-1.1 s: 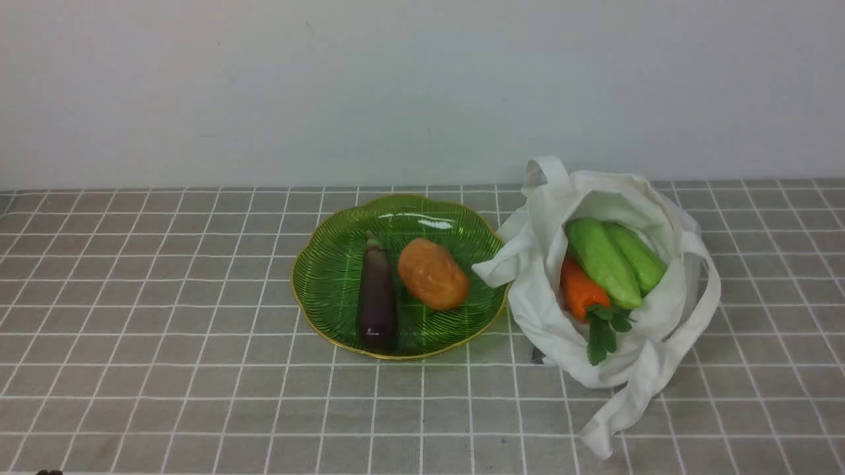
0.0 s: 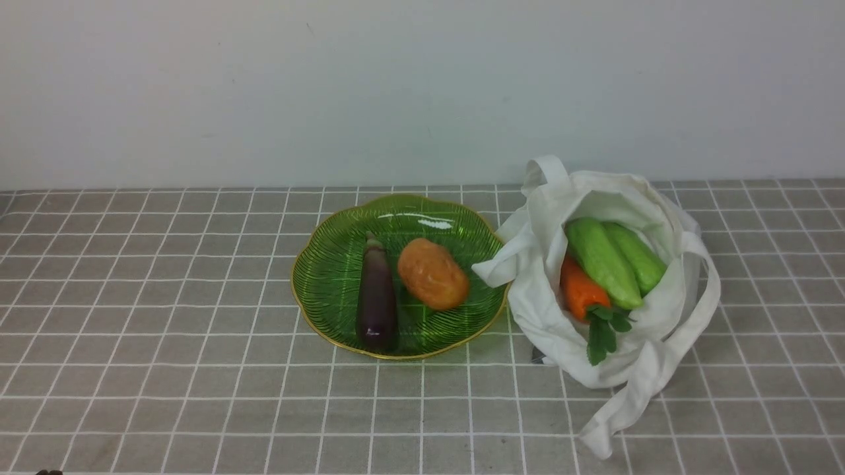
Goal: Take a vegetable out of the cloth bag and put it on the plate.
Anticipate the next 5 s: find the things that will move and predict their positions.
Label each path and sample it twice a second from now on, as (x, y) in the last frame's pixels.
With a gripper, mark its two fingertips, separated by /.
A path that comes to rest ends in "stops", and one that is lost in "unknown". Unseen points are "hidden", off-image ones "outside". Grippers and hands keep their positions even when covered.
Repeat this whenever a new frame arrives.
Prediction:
green ridged gourd: (603, 263) (603, 263) (603, 263) (603, 263) (603, 263) (603, 263) (603, 263) (605, 266) (642, 259) (573, 307) (439, 297)
robot's right gripper: outside outside outside outside (784, 311)/(785, 312) (597, 272)/(631, 267) (583, 260)/(630, 249) (584, 267)/(618, 259) (624, 249)/(660, 243) (574, 268)/(611, 266) (397, 288)/(429, 278)

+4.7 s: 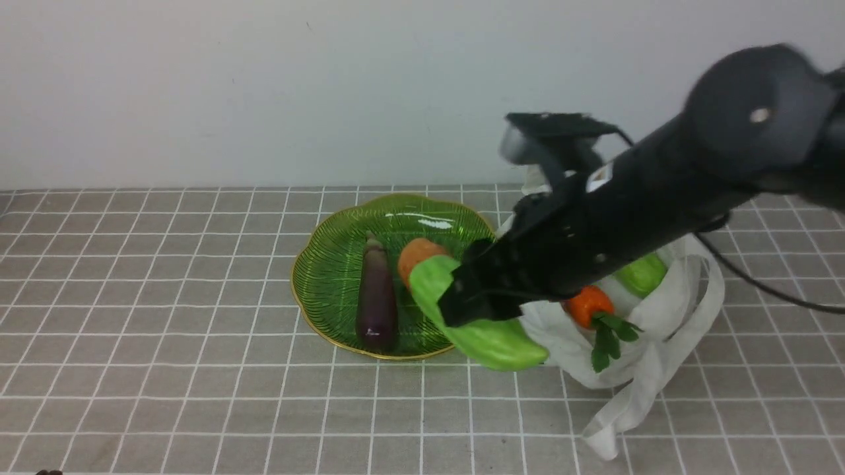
green ridged gourd: (474, 315) (408, 281) (417, 294) stops
brown potato: (433, 273) (437, 273) (449, 263) stops
robot's right gripper: (451, 311)/(486, 301) (390, 283)/(420, 272) (388, 282)/(435, 260) (445, 132)/(498, 96) (811, 45)/(813, 42) (793, 381)/(793, 381) (755, 421)/(755, 421) (768, 421)/(768, 420) outside outside outside

